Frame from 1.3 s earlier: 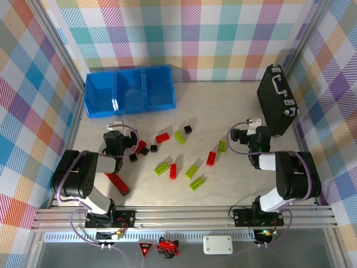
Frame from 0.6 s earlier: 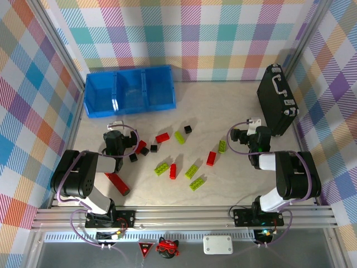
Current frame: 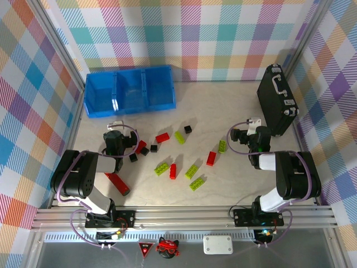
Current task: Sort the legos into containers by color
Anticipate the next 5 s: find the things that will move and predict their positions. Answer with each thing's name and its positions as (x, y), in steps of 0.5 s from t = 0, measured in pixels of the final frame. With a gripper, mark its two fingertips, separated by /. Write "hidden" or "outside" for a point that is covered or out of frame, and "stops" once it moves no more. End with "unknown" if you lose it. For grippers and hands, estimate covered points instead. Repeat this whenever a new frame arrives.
blue three-compartment bin: (130, 92) (130, 92) (130, 92) (130, 92) (129, 91) (135, 92) (150, 93) (170, 95) (177, 96) stops
robot's left gripper: (113, 132)/(131, 130) (108, 122)/(128, 120) (108, 112)/(127, 107) (108, 116)/(126, 109) (109, 119)/(126, 112) (106, 120)/(123, 113) (110, 123)/(126, 116) (114, 119)/(130, 111) (116, 118)/(132, 111) (116, 127)/(131, 121) (116, 138)/(129, 132)
robot's right gripper: (235, 128)/(253, 127) (236, 117)/(255, 117) (218, 101)/(232, 102) (177, 100)/(189, 99) (172, 104)/(179, 103) (174, 100)/(176, 100) (195, 104)/(196, 104) (219, 112)/(221, 112) (219, 112)/(224, 113) (213, 108)/(225, 109) (217, 121)/(230, 123)

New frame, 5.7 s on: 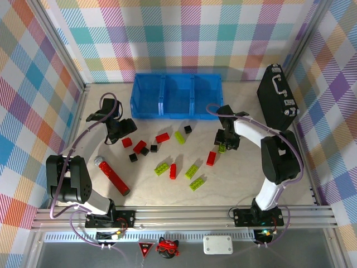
lime green lego brick: (222, 146) (222, 146) (222, 146) (219, 132) (205, 110) (185, 106) (178, 107) stops
robot's right gripper: (219, 145)/(230, 147) (218, 146)/(227, 149) (220, 147)/(225, 148) (217, 133)/(222, 134) (203, 110)/(208, 111) (182, 105)/(187, 105) (175, 107)/(181, 107) (173, 105)/(181, 105) (181, 106)/(189, 106) (203, 142)/(212, 143) (209, 155)/(218, 157)

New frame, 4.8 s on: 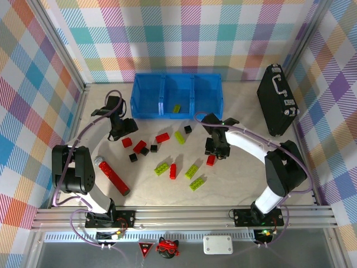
red lego brick: (211, 159) (211, 159) (210, 153) (209, 147) (208, 126) (208, 107) stops
robot's left gripper: (122, 135)/(134, 130) (122, 135)/(134, 130) (122, 135)/(134, 130) (122, 136)/(134, 130) (120, 137)/(132, 132) (118, 139)/(131, 134) (118, 139)/(130, 133) (118, 142)/(130, 136) (123, 150)/(135, 146) (126, 161)/(136, 157) (128, 162)/(137, 159)
robot's right gripper: (210, 154)/(218, 156) (207, 155)/(216, 157) (208, 157)/(215, 159) (209, 156)/(216, 158) (205, 121)/(212, 122) (205, 104)/(211, 105) (203, 107)/(209, 108) (203, 106)/(210, 107) (202, 92)/(210, 93) (203, 98)/(211, 99) (201, 98)/(210, 99)

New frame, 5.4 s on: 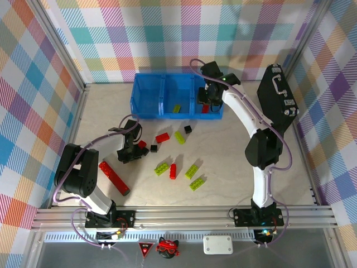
small black lego brick: (133, 157) (132, 152) (133, 128) (140, 110) (145, 107) (149, 105) (152, 106) stops
robot's left gripper: (129, 160)/(136, 159) (129, 156)/(135, 154) (134, 129)/(140, 127) (140, 112)/(145, 111) (145, 105)/(150, 104) (145, 105)/(151, 103) (145, 106)/(152, 103) (142, 108)/(149, 105) (137, 120)/(144, 117) (132, 131)/(140, 128) (130, 135)/(137, 132)
robot's right gripper: (201, 101)/(209, 102) (201, 101)/(210, 101) (211, 111)/(220, 112) (224, 128)/(234, 130) (228, 131)/(238, 132) (229, 130)/(238, 132) (229, 131)/(238, 133) (224, 133)/(233, 135) (210, 139)/(219, 140) (188, 139)/(195, 138) (178, 142)/(185, 140)

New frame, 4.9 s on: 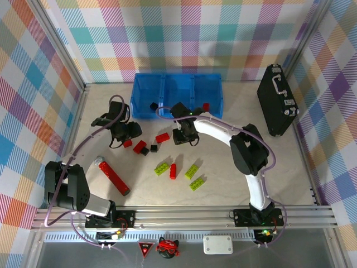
lime green lego brick: hidden hidden hidden (178, 133) (177, 118) (177, 107) stops
robot's left gripper: (130, 135)/(138, 132) (130, 135)/(137, 132) (130, 135)/(137, 132) (130, 136)/(137, 132) (130, 134)/(137, 131) (129, 133)/(137, 130) (129, 135)/(137, 132) (129, 137)/(137, 134) (131, 144)/(140, 141) (135, 142)/(147, 141) (137, 143)/(148, 144)
robot's right gripper: (178, 142)/(185, 140) (179, 140)/(185, 138) (179, 143)/(185, 141) (178, 140)/(182, 138) (173, 117)/(177, 116) (177, 112)/(181, 111) (176, 110)/(182, 109) (178, 101)/(184, 100) (189, 106)/(196, 105) (198, 117)/(206, 116) (199, 118)/(206, 117)

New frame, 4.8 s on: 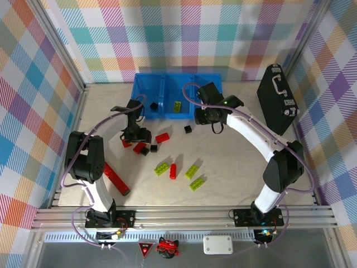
red lego brick: (139, 147) (139, 147) (139, 147) (139, 146) (145, 136) (158, 125) (165, 122) (169, 122) (174, 119) (190, 111) (202, 104)
robot's left gripper: (135, 143)/(147, 143) (136, 142)/(147, 143) (137, 144)/(146, 145) (138, 143)/(144, 144) (142, 132)/(147, 132) (156, 118)/(160, 116) (165, 118)/(168, 115) (167, 118)/(170, 115) (157, 118)/(166, 112) (144, 131)/(154, 125) (140, 136)/(150, 131)
robot's right gripper: (199, 118)/(206, 117) (199, 118)/(206, 117) (199, 118)/(206, 117) (199, 120)/(206, 119) (193, 127)/(200, 127) (179, 132)/(185, 132) (168, 128)/(175, 128) (167, 125)/(172, 125) (178, 121)/(182, 121) (204, 101)/(208, 102) (198, 105)/(202, 106)

